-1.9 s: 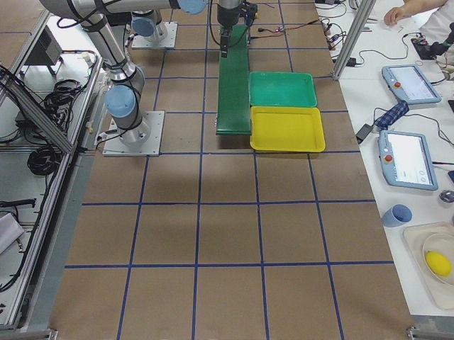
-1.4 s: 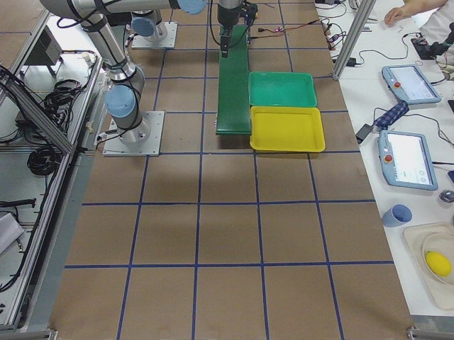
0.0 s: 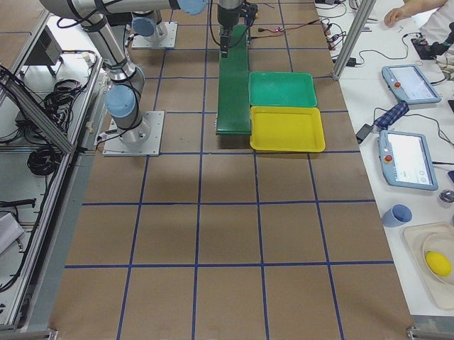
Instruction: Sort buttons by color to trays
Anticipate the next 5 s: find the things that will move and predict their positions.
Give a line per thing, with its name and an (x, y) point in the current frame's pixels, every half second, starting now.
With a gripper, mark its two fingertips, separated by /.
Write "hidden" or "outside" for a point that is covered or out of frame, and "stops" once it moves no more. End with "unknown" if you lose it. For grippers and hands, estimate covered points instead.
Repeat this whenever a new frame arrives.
plain orange cylinder: hidden hidden hidden hidden hidden hidden hidden hidden (241, 18) (238, 26) (236, 32)
robot's left gripper: outside outside outside outside/(241, 4) (233, 9)/(228, 16) (231, 17)/(225, 23) (232, 19)/(228, 22) (242, 16)/(236, 18) (246, 16)/(238, 18) (241, 29)/(233, 30) (242, 32)/(229, 32)

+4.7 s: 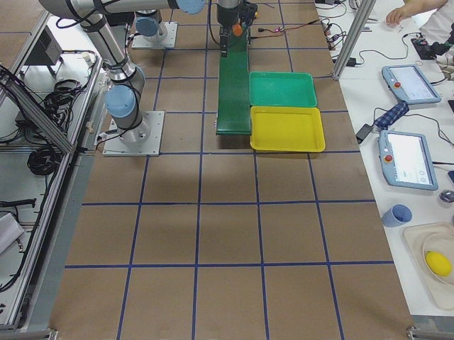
plain orange cylinder: (237, 30) (235, 34) (234, 38) (233, 40) (233, 42) (233, 44) (233, 46) (233, 47) (233, 49) (233, 51) (233, 53)
robot's left gripper: (240, 32)/(232, 32) (243, 30)/(229, 31) (246, 15)/(232, 18) outside/(232, 4) outside/(237, 2) outside/(239, 5) (237, 4)/(236, 9) (238, 2)/(236, 6) (242, 1)/(237, 4) (247, 9)/(240, 10) (241, 22)/(233, 22)

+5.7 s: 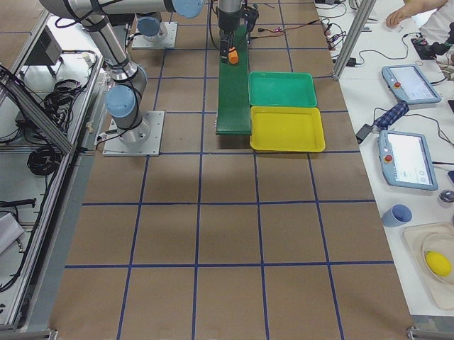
plain orange cylinder: (233, 56) (233, 58) (233, 60) (233, 62) (233, 64) (233, 66) (233, 68) (233, 70) (233, 72) (233, 74) (233, 76)
orange cylinder with white print: hidden hidden (237, 38) hidden (236, 43) (236, 45) (234, 46) (234, 48) (235, 50) (234, 52) (233, 54)
robot's left gripper: (232, 32)/(223, 31) (239, 26)/(224, 26) (245, 8)/(232, 12) (253, 1)/(244, 8) outside/(253, 6) (251, 7)/(241, 9) (246, 13)/(236, 13) (244, 12)/(239, 12) (246, 6)/(240, 6) (245, 19)/(239, 18) (240, 33)/(233, 32)

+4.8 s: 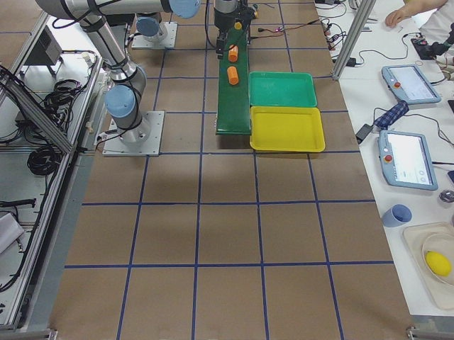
plain orange cylinder: (233, 75) (233, 78) (233, 80) (233, 82) (233, 85) (233, 87) (233, 89) (233, 92) (233, 94) (233, 97) (233, 99)
orange cylinder with white print: (233, 54) (233, 55) (233, 57) (233, 59) (233, 61) (233, 63) (233, 65) (233, 68) (233, 70) (233, 73) (233, 75)
yellow push button: (238, 23) (234, 32) (234, 35) (234, 39) (235, 42) (235, 44) (235, 46) (235, 48) (235, 50) (235, 53) (235, 55)
robot's left gripper: (241, 29)/(235, 27) (237, 36)/(230, 36) (241, 32)/(228, 32) (247, 18)/(235, 20) (256, 3)/(243, 5) (261, 3)/(249, 3) (259, 13)/(249, 13) (258, 14)/(252, 14) (257, 7)/(250, 7) (253, 18)/(246, 18) (244, 36)/(237, 37)

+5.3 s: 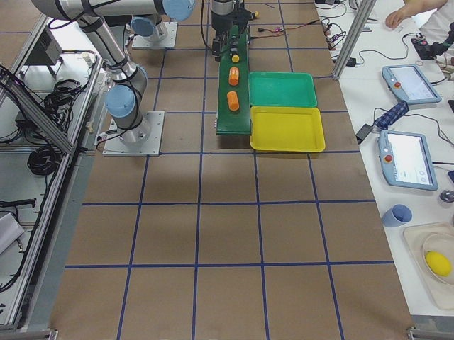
plain orange cylinder: (233, 101) (233, 103) (233, 106) (233, 108) (233, 111) (233, 113) (233, 116) (233, 119) (233, 121) (233, 125) (238, 140)
orange cylinder with white print: (233, 76) (233, 79) (233, 81) (233, 83) (233, 85) (233, 87) (233, 89) (233, 92) (233, 94) (233, 97) (233, 99)
yellow push button: (235, 56) (235, 58) (235, 60) (235, 62) (235, 64) (235, 66) (235, 68) (235, 69) (235, 71) (235, 74) (235, 76)
robot's left gripper: (239, 40)/(230, 40) (236, 33)/(224, 34) (243, 14)/(231, 18) (250, 8)/(240, 13) (249, 8)/(241, 15) (245, 14)/(240, 19) (245, 13)/(242, 16) (245, 7)/(241, 10) (243, 18)/(236, 19) (237, 36)/(230, 36) (239, 38)/(228, 36)
robot's right gripper: (224, 46)/(218, 60) (225, 47)/(218, 62) (234, 51)/(219, 61) (235, 58)/(215, 64) (239, 57)/(219, 62) (240, 59)/(222, 64) (241, 63)/(222, 68) (245, 67)/(227, 71) (248, 70)/(231, 74) stops

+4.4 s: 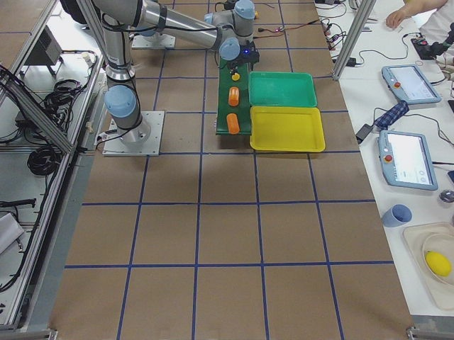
plain orange cylinder: (233, 123) (237, 138) (242, 152) (241, 158) (238, 161) stops
orange cylinder with white print: (233, 96) (233, 99) (233, 101) (233, 103) (233, 106) (233, 108) (233, 111) (233, 114) (233, 116) (233, 117) (233, 120)
yellow push button: (235, 74) (235, 76) (235, 78) (239, 80) (244, 83) (252, 91) (266, 111) (273, 117) (274, 119) stops
robot's left gripper: (238, 34)/(231, 34) (237, 39)/(227, 38) (247, 23)/(234, 23) (253, 16)/(242, 14) (253, 19)/(244, 16) (253, 22)/(248, 19) (253, 17)/(247, 15) (247, 19)/(240, 19) (239, 34)/(232, 33) (238, 36)/(228, 36) (246, 17)/(231, 18)
robot's right gripper: (251, 71)/(234, 75) (249, 73)/(233, 76) (246, 76)/(229, 79) (242, 79)/(226, 81) (241, 82)/(234, 83) (257, 90)/(249, 91) (271, 115)/(262, 116) (279, 120)/(270, 120) (281, 113)/(268, 114) (282, 103)/(263, 106) (271, 88)/(253, 91)

